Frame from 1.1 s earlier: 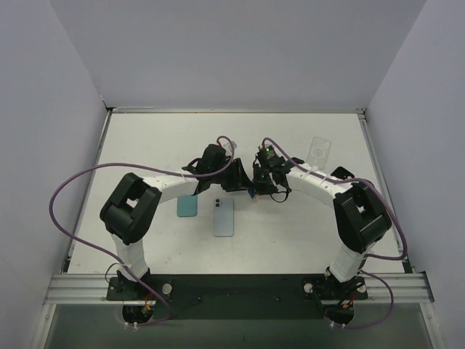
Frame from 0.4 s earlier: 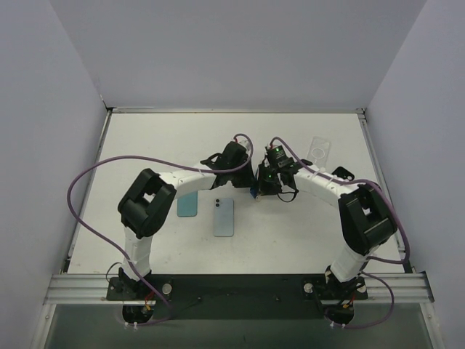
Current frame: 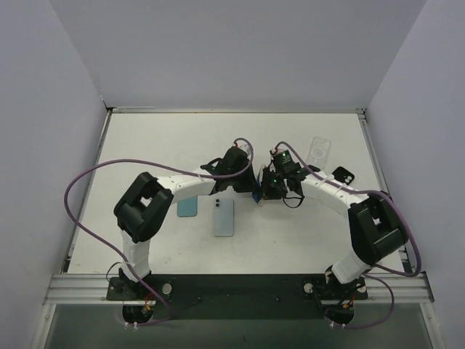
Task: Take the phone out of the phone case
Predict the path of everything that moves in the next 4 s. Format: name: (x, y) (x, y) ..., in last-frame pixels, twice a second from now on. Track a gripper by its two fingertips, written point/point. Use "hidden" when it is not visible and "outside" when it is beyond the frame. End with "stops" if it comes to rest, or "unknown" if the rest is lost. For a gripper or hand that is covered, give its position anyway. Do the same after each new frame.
blue phone: (258, 185) (258, 180) (228, 179) (222, 172) (218, 160) (218, 157) (218, 162) stops
translucent beige phone case: (261, 185) (263, 177) (281, 175) (295, 164) stops
robot's left gripper: (256, 189)/(256, 189) (256, 183)/(256, 183) (224, 183)/(224, 183) (219, 178)/(220, 178) (213, 166)/(214, 166) (214, 163)/(214, 163) (206, 171)/(220, 162) (192, 173)/(211, 168) (178, 201)/(197, 196)
robot's right gripper: (260, 197)/(263, 197) (262, 191)/(265, 192) (288, 187)/(291, 188) (295, 173)/(298, 175) (297, 156)/(312, 167) (310, 185)/(329, 199) (306, 200)/(327, 213) (307, 196)/(328, 209) (307, 195)/(328, 208)

